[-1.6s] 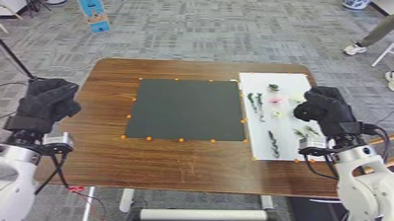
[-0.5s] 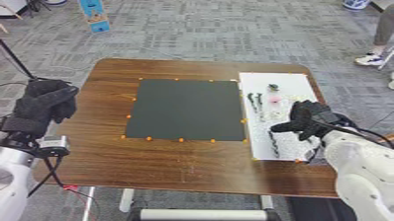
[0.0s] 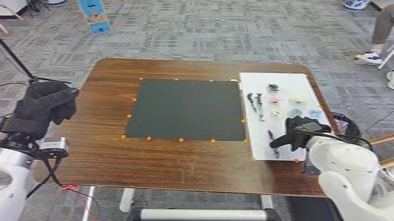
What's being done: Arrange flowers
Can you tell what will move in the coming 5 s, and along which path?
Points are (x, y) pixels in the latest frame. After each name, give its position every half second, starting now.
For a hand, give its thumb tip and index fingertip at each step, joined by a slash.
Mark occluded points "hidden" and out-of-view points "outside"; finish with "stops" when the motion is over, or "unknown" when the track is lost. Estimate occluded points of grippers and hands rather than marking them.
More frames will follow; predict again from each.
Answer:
single dark green sprig: (273, 144) (271, 146) (270, 147) (271, 148) (271, 148) (271, 148) (271, 148) (272, 149) (275, 149) (278, 149) (280, 150)
left robot hand: (78, 91)/(75, 110) (79, 92)/(76, 111) (81, 93)/(78, 112) (81, 94)/(78, 113) (81, 93)/(78, 113) (79, 95)/(76, 114) (79, 97)/(76, 116) (80, 98)/(77, 117) (81, 98)/(79, 117) stops
right robot hand: (271, 145)/(287, 128) (266, 144)/(275, 132) (261, 144)/(264, 136) (265, 145)/(267, 141) (268, 124)/(273, 118) (261, 141)/(274, 130) (259, 152)/(273, 138) (264, 153)/(269, 141) (267, 149)/(273, 137) (270, 144)/(278, 134) (270, 145)/(280, 134)

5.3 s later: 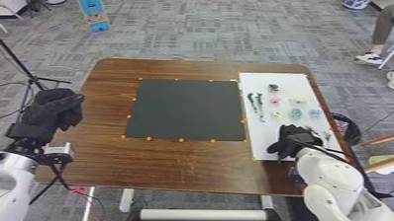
single dark green sprig: (280, 150) (282, 150) (279, 142) (260, 126) (220, 110) (199, 115) (177, 119) (171, 122) (164, 126) stops
left robot hand: (83, 98)/(81, 117) (83, 98)/(81, 117) (83, 99)/(81, 118) (74, 102)/(71, 117) (63, 115)/(58, 111) (68, 110)/(65, 104) (73, 105)/(71, 98) (83, 104)/(81, 97) (92, 102)/(90, 95) stops
right robot hand: (268, 150)/(279, 139) (276, 150)/(280, 144) (273, 142)/(277, 136) (255, 127)/(259, 120) (213, 111)/(216, 103) (192, 113)/(193, 105) (171, 115)/(169, 107) (164, 119)/(162, 109) (158, 122)/(154, 112) (153, 123)/(151, 111) (151, 124)/(155, 112)

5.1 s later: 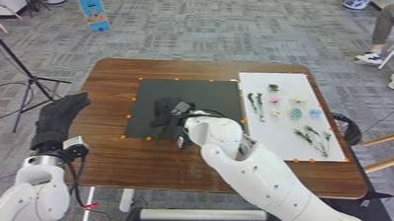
single dark green sprig: (164, 127) (164, 128) (160, 128) (158, 128) (156, 127) stops
left robot hand: (90, 101)/(87, 93) (88, 103)/(85, 95) (90, 102)/(88, 94) (92, 101)/(89, 93) (91, 105)/(88, 97) (92, 106)/(90, 98) (96, 104)/(94, 97) (87, 106)/(85, 98) (70, 110)/(68, 102) (59, 113)/(56, 105) (68, 114)/(65, 106)
right robot hand: (151, 125)/(156, 112) (158, 129)/(164, 117) (154, 132)/(161, 119) (149, 130)/(155, 117) (152, 128)/(157, 115) (155, 128)/(161, 115) (152, 128)/(158, 115) (166, 118)/(172, 105) (192, 101)/(200, 88) (222, 86)/(232, 73) (264, 80)/(281, 69)

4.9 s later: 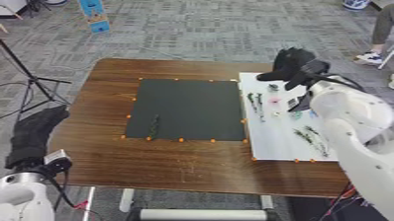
three-branched light green sprig: (313, 140) (313, 140) (313, 140) (313, 140) (314, 140) (309, 133) (272, 116) (229, 107) (206, 113) (193, 115) (187, 114)
left robot hand: (68, 114)/(65, 106) (65, 114)/(62, 105) (69, 114)/(66, 106) (73, 116)/(70, 108) (76, 117)/(73, 109) (76, 119)/(73, 111) (69, 119)/(66, 111) (66, 118)/(64, 110) (72, 119)/(69, 110) (80, 119)/(78, 111) (90, 118)/(88, 110)
right robot hand: (257, 77)/(275, 66) (303, 99)/(322, 91) (307, 130)/(327, 120) (309, 140)/(327, 130) (312, 139)/(322, 131) (311, 130)/(317, 124) (275, 113)/(280, 107) (231, 104)/(235, 98) (207, 109)/(212, 103) (194, 110)/(199, 105) (188, 108)/(193, 103)

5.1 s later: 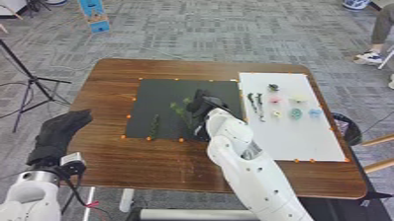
three-branched light green sprig: (187, 114) (184, 119) (182, 123) stops
forked dark green sprig: (256, 106) (256, 106) (256, 106) hidden (256, 106) (256, 106) (256, 106) (256, 106) (261, 104) (256, 105) (244, 88)
left robot hand: (92, 117)/(90, 110) (94, 117)/(92, 109) (95, 118)/(93, 110) (94, 119)/(92, 111) (94, 119)/(92, 112) (96, 121)/(94, 113) (97, 122)/(96, 114) (97, 123)/(97, 116) (101, 125)/(100, 118) (101, 125)/(100, 117) (105, 123)/(103, 115)
right robot hand: (187, 107)/(193, 103) (186, 107)/(192, 103) (183, 105)/(195, 96) (195, 85)/(210, 76) (227, 102)/(241, 91) (243, 108)/(257, 96) (249, 112)/(259, 100) (252, 114)/(260, 103) (258, 112)/(260, 106) (256, 112)/(259, 106) (246, 94)/(253, 88)

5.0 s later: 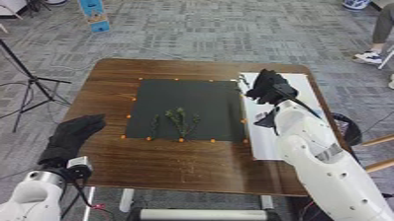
forked dark green sprig: (244, 88) (225, 109) (224, 113) (216, 117) (213, 119) (211, 119) stops
right robot hand: (246, 94)/(253, 88) (227, 109)/(233, 105) (227, 115)/(232, 111) (218, 121)/(222, 116) (215, 122)/(220, 117) (210, 121)/(219, 115) (206, 115)/(221, 110) (203, 117)/(219, 109) (213, 118)/(228, 109) (259, 96)/(268, 87) (268, 107)/(277, 97)

